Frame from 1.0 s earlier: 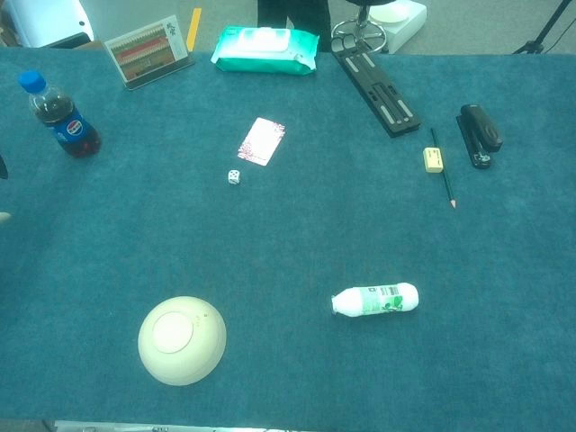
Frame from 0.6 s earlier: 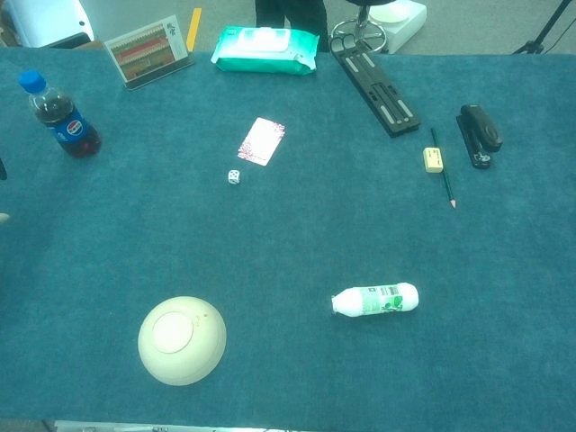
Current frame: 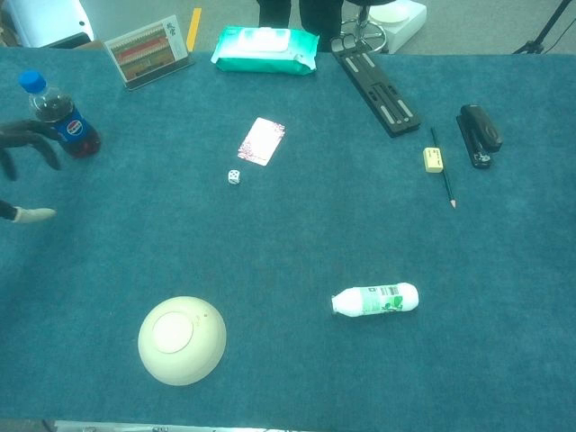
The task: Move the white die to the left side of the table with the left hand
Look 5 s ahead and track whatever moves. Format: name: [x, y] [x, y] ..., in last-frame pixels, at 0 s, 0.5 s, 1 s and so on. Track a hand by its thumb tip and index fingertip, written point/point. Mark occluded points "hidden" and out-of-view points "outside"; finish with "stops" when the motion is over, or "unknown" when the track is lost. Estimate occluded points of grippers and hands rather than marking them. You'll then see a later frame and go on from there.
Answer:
left robot hand: [55, 212]/[59, 168] [128, 211]/[141, 168] [188, 195]/[204, 158] [212, 190]/[229, 158] [217, 194]/[235, 165] [224, 191]/[241, 159] [226, 189]/[239, 163] [236, 188]/[246, 162] [235, 190]/[242, 164] [235, 190]/[241, 166] [238, 180]/[241, 166]

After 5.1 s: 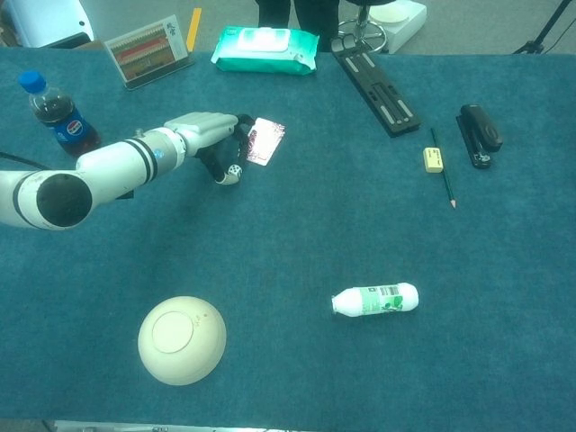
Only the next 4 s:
white die: [235, 172] [232, 166] [202, 131] [108, 116] [118, 121] [159, 175] [107, 228] stops
left robot hand: [239, 178]/[241, 166] [235, 173]/[238, 161] [206, 139]/[207, 125] [116, 124]/[112, 107] [115, 126]/[111, 103] [88, 132]/[90, 89] [70, 141]/[72, 98] [15, 149]/[14, 112] outside

